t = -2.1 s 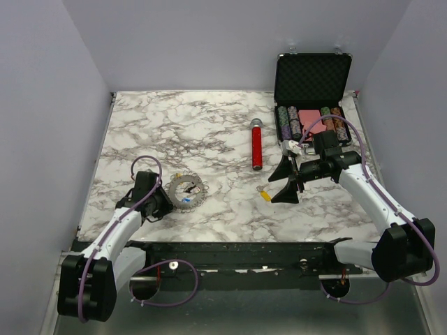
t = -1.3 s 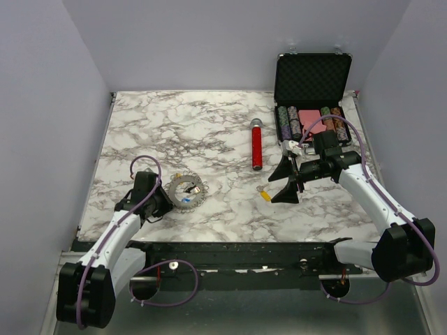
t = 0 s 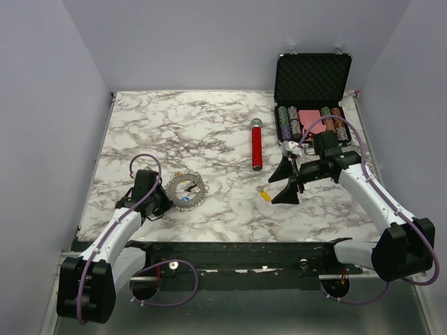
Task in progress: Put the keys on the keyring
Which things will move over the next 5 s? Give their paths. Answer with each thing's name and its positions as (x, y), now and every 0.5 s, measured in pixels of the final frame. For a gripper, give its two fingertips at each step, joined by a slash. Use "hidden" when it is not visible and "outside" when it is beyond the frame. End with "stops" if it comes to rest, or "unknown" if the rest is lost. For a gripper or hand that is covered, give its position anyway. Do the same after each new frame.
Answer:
robot's left gripper: (173, 204)/(173, 204) (174, 200)/(174, 200) (178, 194)/(178, 194) (180, 194)/(180, 194) (182, 194)/(182, 194) (184, 196)/(184, 196) (186, 196)/(186, 196) (186, 196)/(186, 196) (186, 196)/(186, 196) (186, 194)/(186, 194) (183, 196)/(187, 192)
robot's right gripper: (272, 200)/(269, 181) (272, 200)/(269, 181) (265, 214)/(257, 193) (247, 210)/(238, 187) (235, 208)/(224, 184) (217, 213)/(207, 190) (203, 205)/(198, 185) (200, 202)/(197, 184) (197, 197)/(196, 186) (197, 193)/(197, 189) (197, 191)/(197, 187)

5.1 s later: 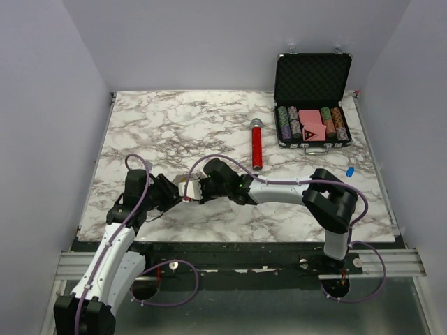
robot's left gripper: (182, 198)/(188, 192) (176, 198)/(183, 192) (173, 193)/(182, 188) (171, 189)/(181, 184) (174, 188)/(184, 182) (175, 186)/(185, 181) (175, 185)/(185, 180) stops

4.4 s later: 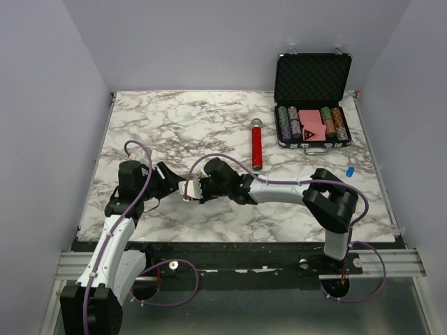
robot's left gripper: (177, 184)/(186, 179) (178, 184)/(187, 179) (182, 185)/(188, 181) (181, 187)/(187, 183) (182, 188)/(186, 186) (183, 188)/(186, 187) (183, 188)/(185, 187) (184, 188)/(184, 188) (184, 188)/(184, 188) (183, 186)/(183, 186) (180, 181)/(180, 181)
robot's right gripper: (197, 191)/(196, 188) (197, 191)/(196, 188) (197, 191)/(196, 188) (197, 191)/(196, 188) (197, 191)/(196, 188) (197, 191)/(196, 188) (197, 191)/(196, 188) (197, 191)/(196, 188) (197, 191)/(196, 188) (198, 197)/(197, 188) (203, 207)/(199, 187)

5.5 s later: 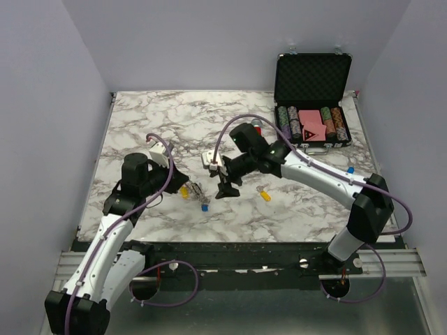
large metal keyring disc with keys: (195, 191) (204, 188) (212, 186) (214, 189) (217, 192) (219, 196) (219, 199) (220, 200) (223, 200) stops
robot's left gripper: (188, 176)/(188, 176) (198, 171)/(198, 171) (211, 178)/(211, 178) (215, 180)/(215, 180) (215, 181)/(215, 181) (215, 182)/(215, 182) (215, 185)/(215, 185) (208, 173)/(215, 184) (198, 168)/(212, 186) (215, 185)/(215, 185) (220, 193)/(220, 193)
robot's right gripper: (216, 197)/(211, 176) (224, 192)/(218, 173) (223, 189)/(218, 175) (220, 186)/(216, 175) (217, 185)/(216, 179) (217, 184)/(217, 184) (217, 187)/(217, 187) (219, 188)/(219, 188) (223, 187)/(223, 187) stops

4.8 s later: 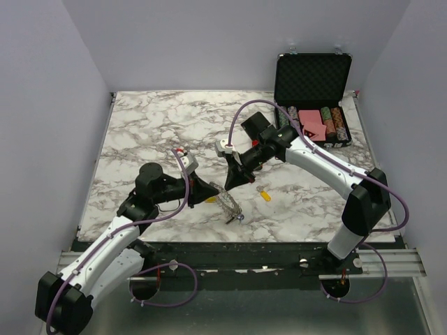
robot's left gripper: (219, 191)/(219, 191) (222, 197)/(222, 197) (218, 190)/(222, 195) (213, 182)/(220, 192) (207, 176)/(219, 193) (201, 172)/(215, 189) stops

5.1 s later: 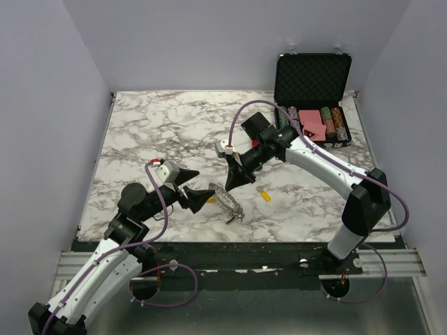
robot's left gripper: (200, 173)/(215, 190) (201, 173)/(215, 191) (201, 173)/(215, 190) (201, 173)/(215, 191) (201, 173)/(215, 191) (202, 173)/(215, 191) (202, 173)/(215, 190) (202, 173)/(215, 190) (204, 173)/(217, 191) (214, 179)/(220, 190) (218, 183)/(223, 194)

